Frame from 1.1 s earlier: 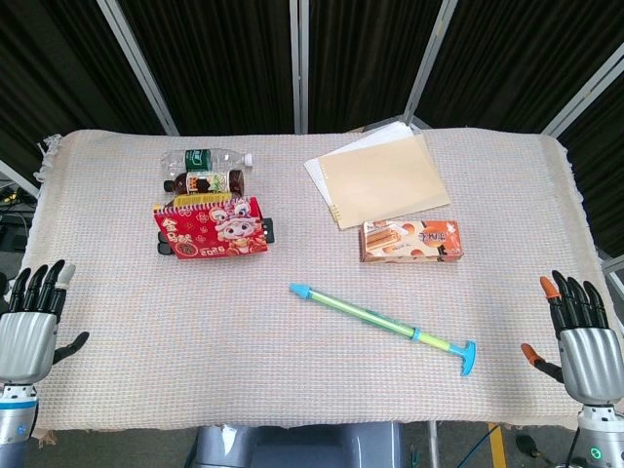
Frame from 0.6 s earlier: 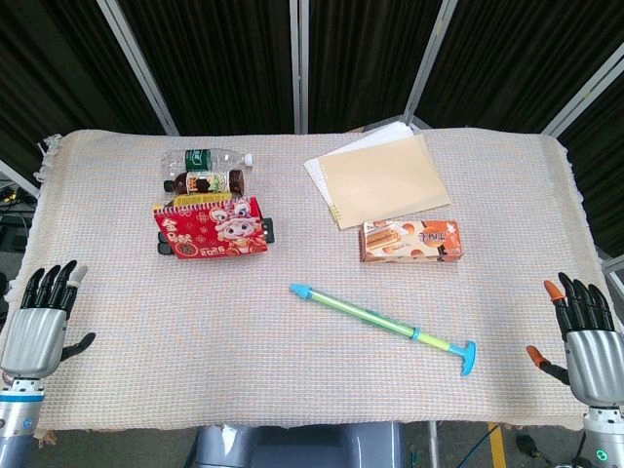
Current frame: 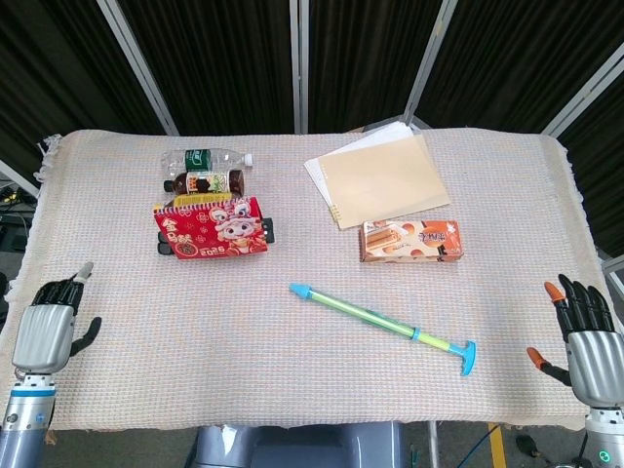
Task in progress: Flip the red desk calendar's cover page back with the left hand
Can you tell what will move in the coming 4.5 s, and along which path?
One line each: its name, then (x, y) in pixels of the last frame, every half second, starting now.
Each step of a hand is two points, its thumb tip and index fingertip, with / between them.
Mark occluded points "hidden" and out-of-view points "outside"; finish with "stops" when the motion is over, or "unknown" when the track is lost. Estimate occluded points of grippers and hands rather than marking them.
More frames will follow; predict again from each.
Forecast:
red desk calendar: (213, 228) (213, 228) (213, 228) (213, 229) (213, 229) (211, 222) (206, 208) (207, 196) (211, 209) (211, 209)
left robot hand: (98, 319)/(91, 264) (119, 292)/(124, 259) (154, 285)/(155, 254) (165, 280)/(164, 251) (183, 280)/(179, 250) (193, 275)/(195, 238) (178, 235)/(184, 188) (188, 210)/(179, 150) (184, 234)/(180, 174) (132, 293)/(130, 232)
right robot hand: (529, 349)/(547, 284) (528, 347)/(546, 280) (531, 344)/(550, 278) (533, 343)/(553, 276) (533, 343)/(554, 277) (529, 345)/(549, 278) (529, 342)/(551, 276) (534, 340)/(559, 274) (539, 344)/(566, 277) (548, 345)/(574, 278)

